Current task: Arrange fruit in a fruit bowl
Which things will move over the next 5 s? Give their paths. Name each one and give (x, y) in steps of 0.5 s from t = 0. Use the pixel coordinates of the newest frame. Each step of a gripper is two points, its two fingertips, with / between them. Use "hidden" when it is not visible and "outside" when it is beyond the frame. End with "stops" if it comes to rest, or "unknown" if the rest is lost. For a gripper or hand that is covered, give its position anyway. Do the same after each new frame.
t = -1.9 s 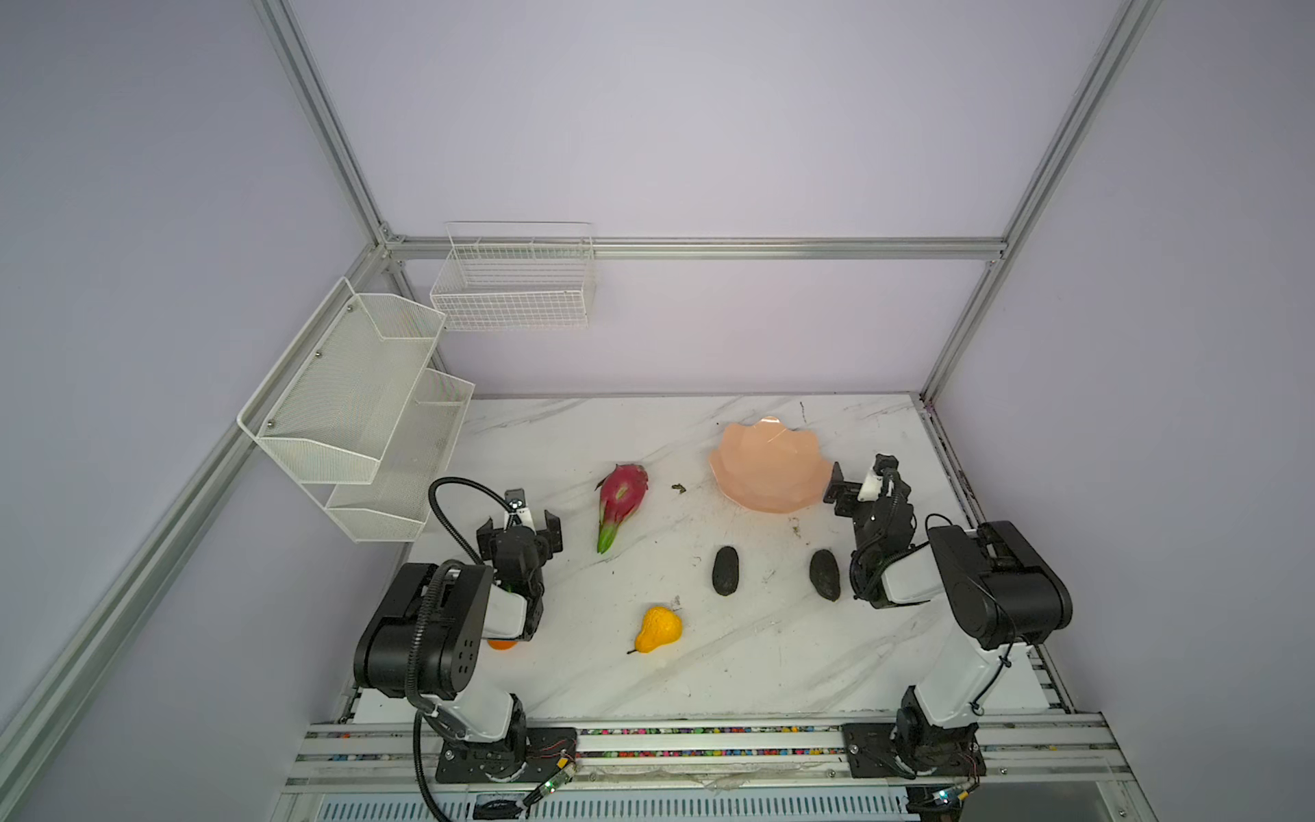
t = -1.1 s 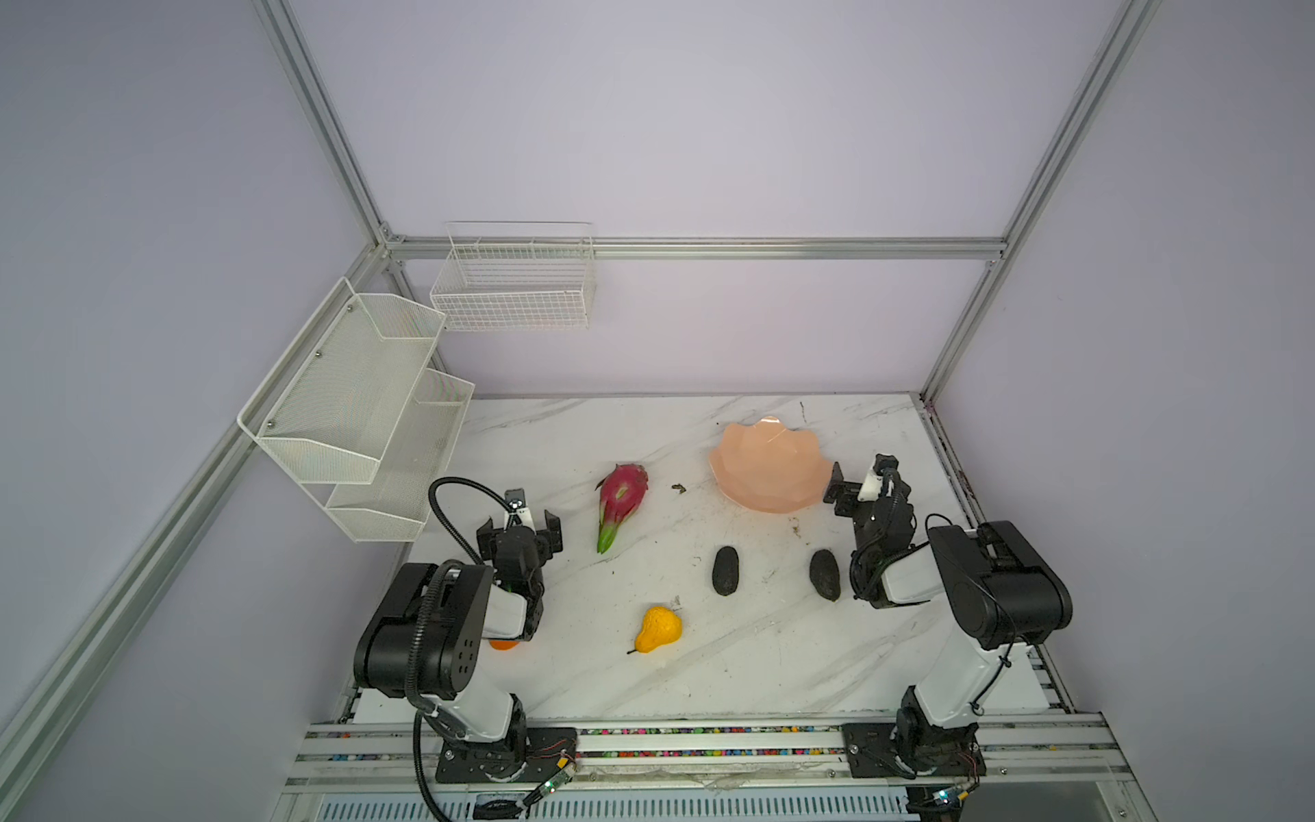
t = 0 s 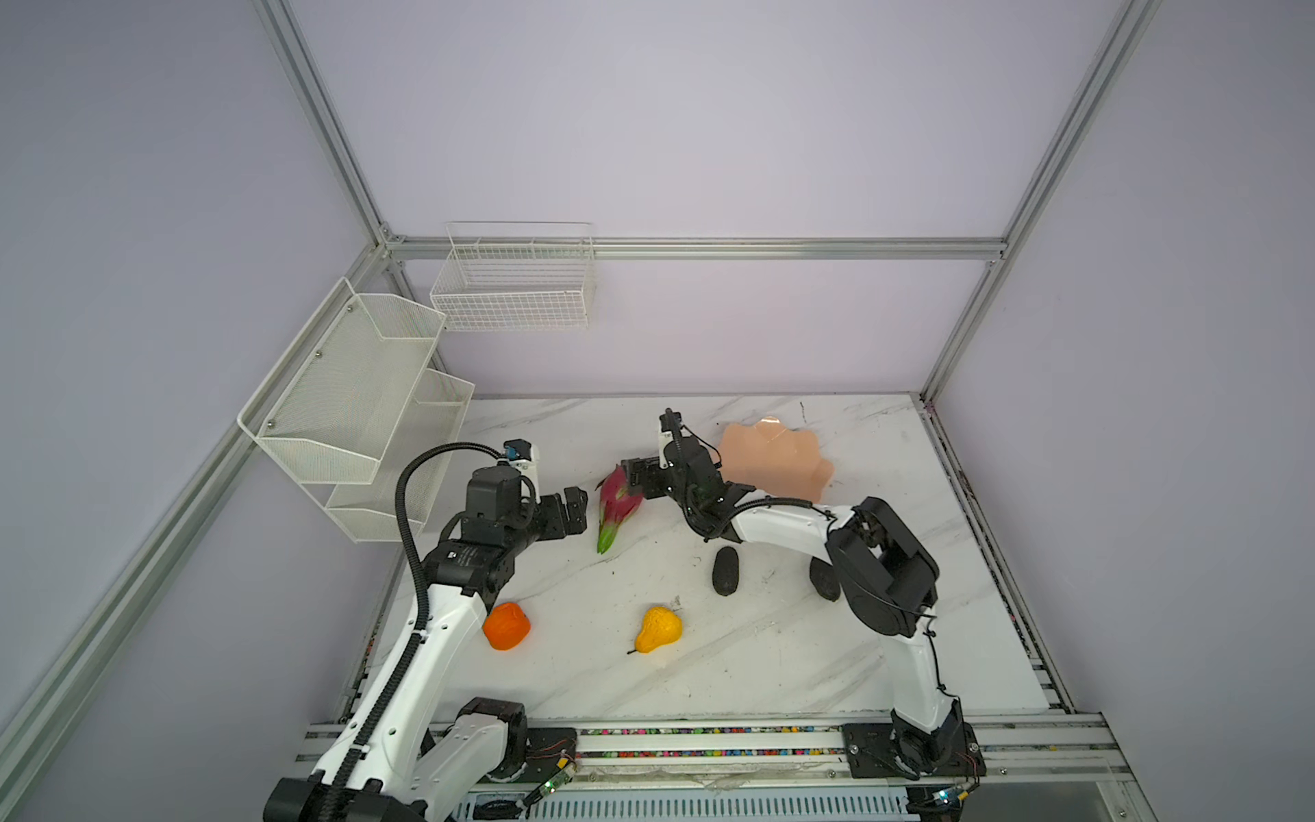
pink dragon fruit with green stem: (618, 499) (618, 499) (614, 499) (614, 513) (619, 525) (619, 526) (618, 526) (613, 523) (616, 519) (695, 462) (772, 431)
robot's left gripper: (533, 502)/(586, 496) (543, 511)/(594, 506) (543, 511)/(594, 506) (543, 510)/(594, 505) (545, 506)/(595, 501) (546, 504)/(596, 498) (546, 503)/(596, 498) (544, 501)/(595, 497) (545, 502)/(595, 498) (572, 500)/(619, 497) (629, 506)/(674, 510)
robot's right gripper: (624, 460)/(667, 454) (599, 470)/(642, 467) (595, 479)/(637, 476) (594, 491)/(636, 486) (607, 499)/(650, 491) (616, 499)/(660, 491) (614, 509)/(658, 511) (602, 510)/(644, 514) (599, 506)/(635, 507) (670, 463)/(705, 466) (770, 419)/(803, 429)

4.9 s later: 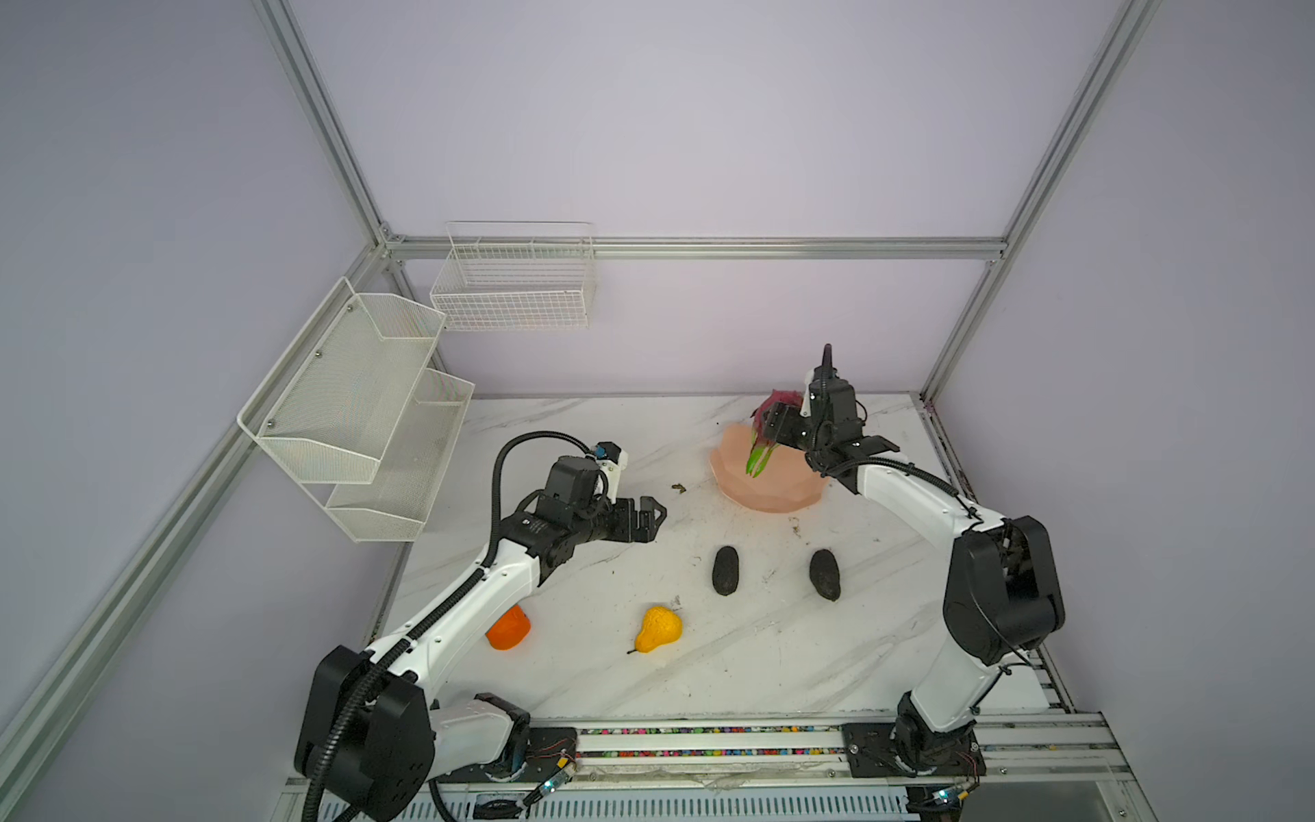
pink dragon fruit with green stem: (773, 425) (771, 446) (770, 456) stops
dark avocado: (725, 571) (725, 571) (725, 571) (725, 571) (725, 571) (725, 571) (726, 570) (765, 506) (796, 464) (789, 476) (781, 481)
robot's left gripper: (620, 509)/(665, 513) (634, 503)/(680, 509) (631, 503)/(678, 510) (627, 502)/(675, 510) (627, 518)/(673, 528) (634, 521)/(678, 532) (633, 518)/(678, 529) (635, 518)/(680, 528) (648, 513)/(692, 522) (650, 509)/(694, 519) (660, 510)/(702, 524)
robot's right gripper: (761, 414)/(794, 424) (761, 442)/(794, 449) (761, 446)/(794, 453) (758, 435)/(800, 441) (708, 482)/(753, 481) (707, 550)/(750, 551) (713, 566)/(740, 566) (724, 504)/(746, 506) (795, 457)/(816, 463) (785, 461)/(812, 467) (810, 453)/(846, 464)

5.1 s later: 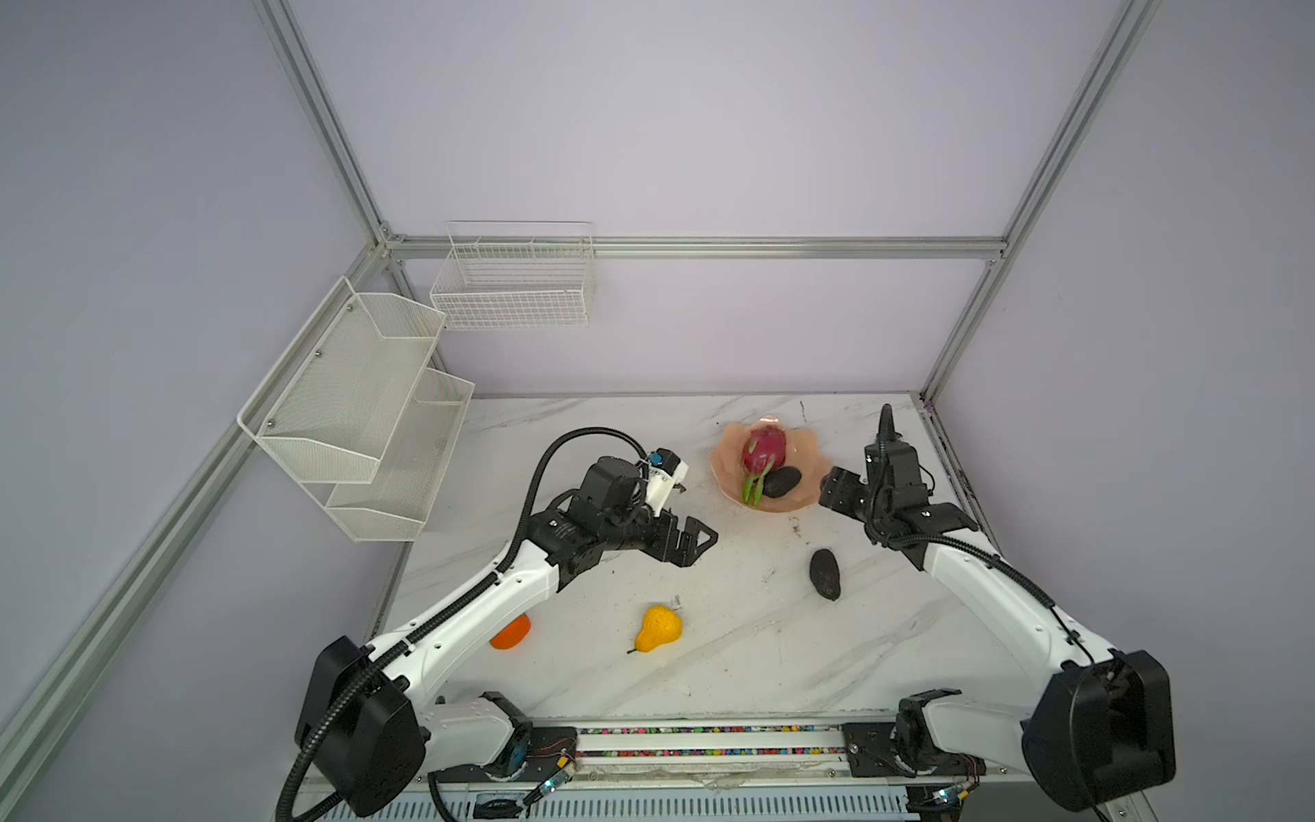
dark avocado: (824, 573) (824, 573) (816, 571) (810, 527) (804, 483) (799, 448) stops
yellow pear: (657, 629) (657, 629) (657, 629) (657, 629) (657, 629) (657, 629) (657, 634) (657, 639) (657, 643) (656, 640) (689, 537)
robot's left gripper: (675, 519)/(716, 538) (693, 534)/(732, 553) (696, 532)/(735, 552) (699, 519)/(739, 538) (686, 491)/(730, 506) (686, 491)/(730, 507) (672, 508)/(717, 524) (664, 584)/(702, 598) (642, 617)/(691, 636) (646, 635)/(678, 651) (700, 528)/(727, 539)
robot's right gripper: (823, 483)/(859, 497) (807, 552)/(843, 568) (803, 568)/(837, 581) (792, 507)/(813, 513) (795, 447)/(815, 452) (788, 447)/(812, 452) (793, 421)/(833, 430) (749, 509)/(789, 512) (750, 508)/(789, 510) (746, 516)/(784, 518) (771, 479)/(809, 493)

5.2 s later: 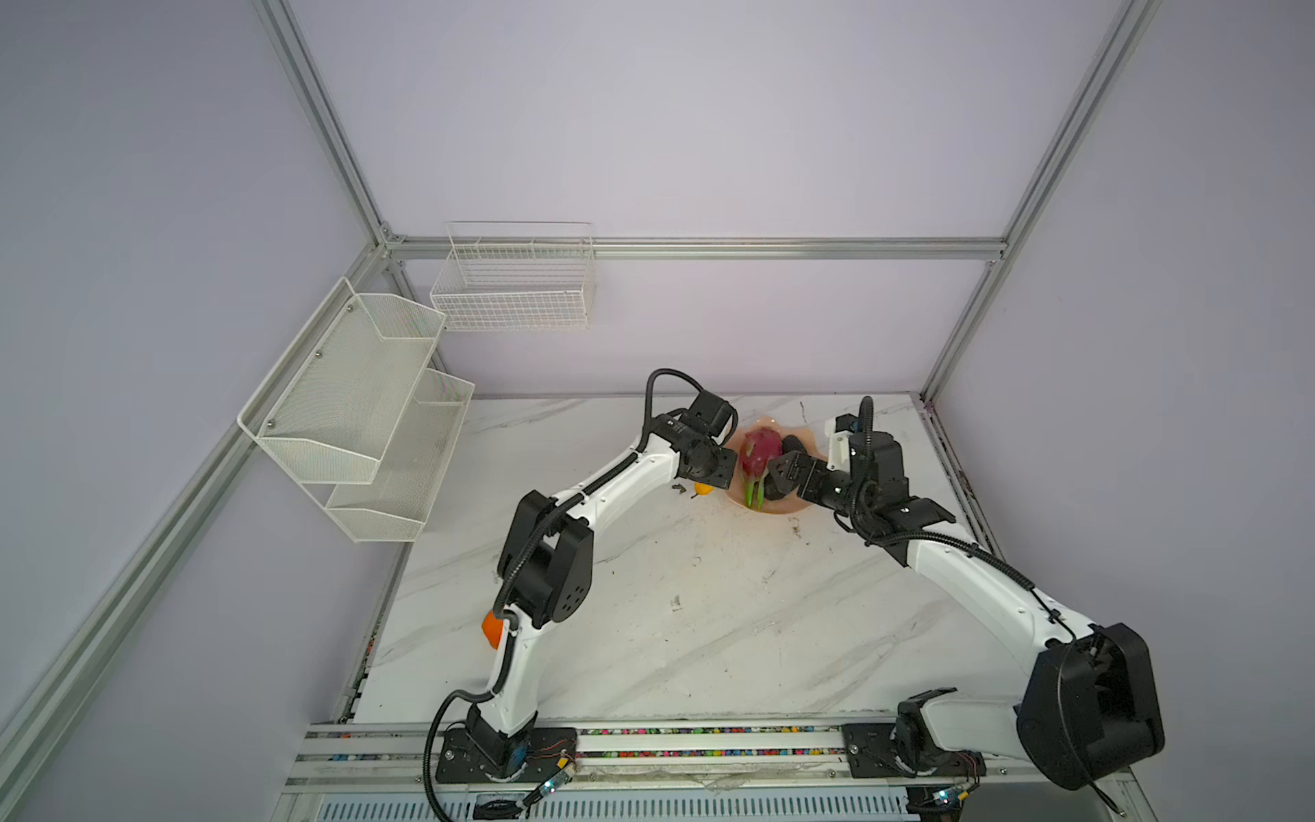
orange: (505, 625) (505, 625) (505, 625) (505, 625) (505, 625) (505, 625) (511, 620) (535, 603) hidden (785, 475) (792, 480)
robot's left gripper: (706, 469)/(732, 476) (717, 462)/(742, 468) (721, 458)/(754, 467) (707, 437)/(749, 452) (508, 567)/(565, 545) (490, 640)/(539, 600) (487, 644)/(531, 603) (510, 617)/(538, 593) (626, 510)/(658, 508) (760, 460)/(789, 470) (788, 473)/(815, 486)
robot's right gripper: (770, 464)/(808, 477) (773, 470)/(810, 483) (772, 471)/(809, 484) (769, 472)/(807, 482) (662, 505)/(696, 490) (652, 525)/(684, 507) (653, 527)/(685, 510) (705, 503)/(739, 502) (788, 464)/(819, 478) (835, 474)/(859, 499) (836, 472)/(861, 495)

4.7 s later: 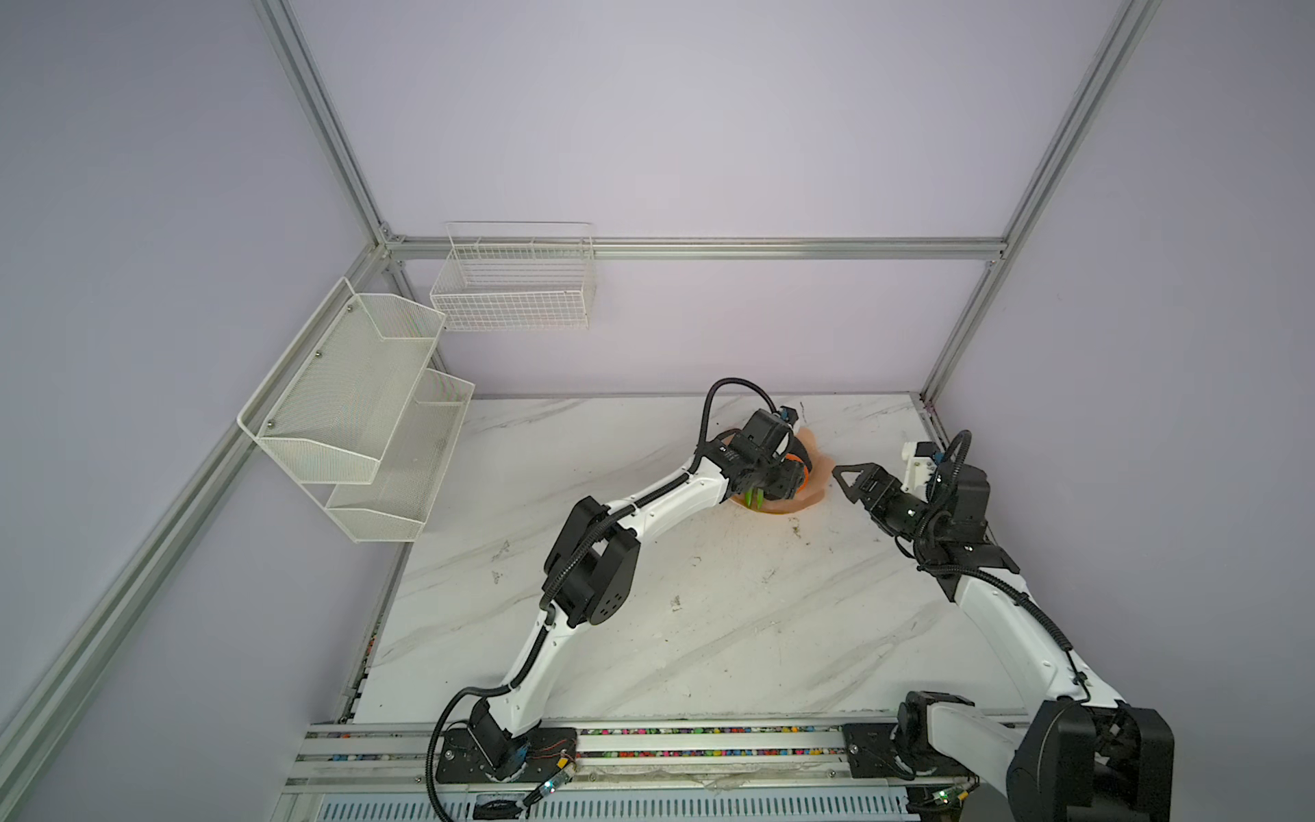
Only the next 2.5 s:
robot's left gripper: (776, 467)/(804, 478) (788, 473)/(818, 488) (788, 469)/(822, 488) (694, 377)/(747, 395) (517, 470)/(568, 460) (503, 510)/(553, 507)
robot's right gripper: (836, 470)/(861, 494) (837, 471)/(862, 495) (837, 471)/(863, 494) (846, 453)/(872, 478) (881, 455)/(907, 488) (882, 481)/(924, 504)

